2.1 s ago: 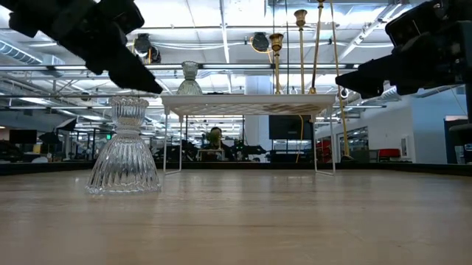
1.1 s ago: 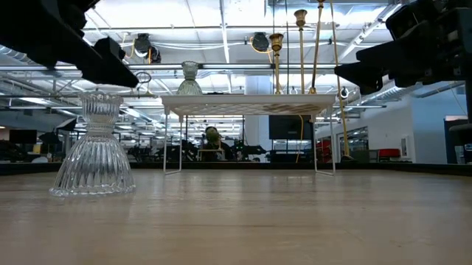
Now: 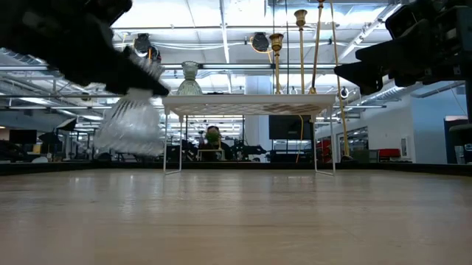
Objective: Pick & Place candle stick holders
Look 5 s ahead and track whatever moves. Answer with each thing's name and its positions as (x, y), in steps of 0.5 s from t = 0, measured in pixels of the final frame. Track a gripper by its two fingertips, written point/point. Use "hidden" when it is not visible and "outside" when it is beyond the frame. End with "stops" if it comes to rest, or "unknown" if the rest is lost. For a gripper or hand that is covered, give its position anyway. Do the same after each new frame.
clear ribbed glass candle holder: (135, 107) (180, 84) (224, 60) (231, 75) (232, 79) (232, 79) (232, 79) (232, 79) (232, 79) (227, 80) (221, 81)
robot's left gripper: (166, 93)/(157, 88) (236, 37)/(238, 29) (237, 41)/(245, 35) (234, 61)/(242, 56) (235, 65)/(243, 62) (233, 66)/(242, 63) (234, 48)/(244, 46) (239, 31)/(247, 29) (250, 62)/(250, 62) (247, 74)/(247, 74) (234, 75)/(234, 75)
robot's right gripper: (354, 67)/(336, 80) (354, 58)/(335, 72) (355, 70)/(336, 82) (356, 73)/(336, 84) (356, 74)/(337, 84) (356, 74)/(337, 84) (353, 59)/(336, 70) (326, 53)/(326, 54) (311, 70)/(311, 70) stops

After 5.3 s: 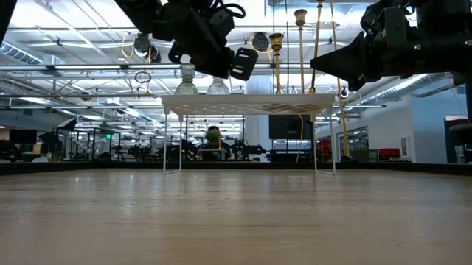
pink ribbed glass candle holder: hidden hidden hidden hidden hidden hidden hidden (291, 43) (236, 42) (239, 71) (247, 74)
robot's left gripper: (228, 75)/(228, 75) (227, 73)/(227, 73) (224, 37)/(225, 37) outside outside outside outside outside outside outside outside
robot's right gripper: (311, 75)/(311, 75) (318, 66)/(314, 70) (422, 21)/(370, 44) outside outside outside outside (274, 25)/(266, 35) (222, 37)/(230, 39) (224, 73)/(232, 70) (234, 72)/(242, 68)

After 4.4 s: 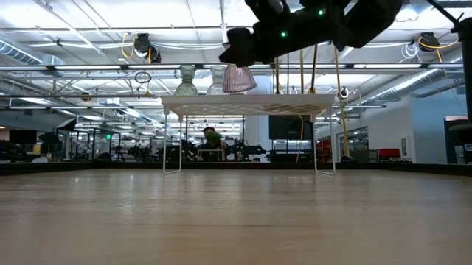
pink ribbed glass candle holder: (237, 70) (245, 74) (247, 79) (246, 83) (248, 84) stops
robot's left gripper: outside outside outside outside outside outside outside outside outside outside (164, 2)/outside
robot's right gripper: (224, 68)/(231, 67) (230, 70)/(237, 66) (234, 82)/(242, 79) (232, 87)/(241, 84) (231, 93)/(245, 88) (238, 89)/(253, 82) (237, 80)/(252, 74) (237, 70)/(250, 63) (244, 70)/(251, 66) (245, 99)/(245, 98) (244, 99)/(244, 99)

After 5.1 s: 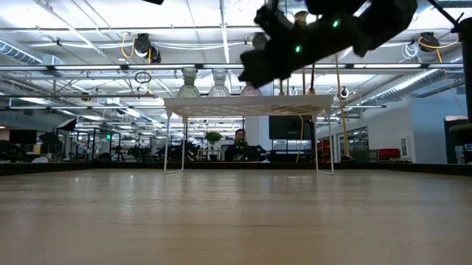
robot's left gripper: (163, 2)/outside outside (135, 30)/(135, 29) outside (107, 23)/(103, 21) (120, 59)/(119, 59) (123, 80)/(122, 80) (123, 86)/(123, 85) stops
robot's right gripper: (243, 92)/(243, 92) (284, 24)/(284, 24) (351, 36)/(351, 36) (378, 41)/(378, 41) (403, 28)/(403, 28) (387, 43)/(387, 43) (375, 65)/(375, 65) (374, 77)/(374, 77) stops

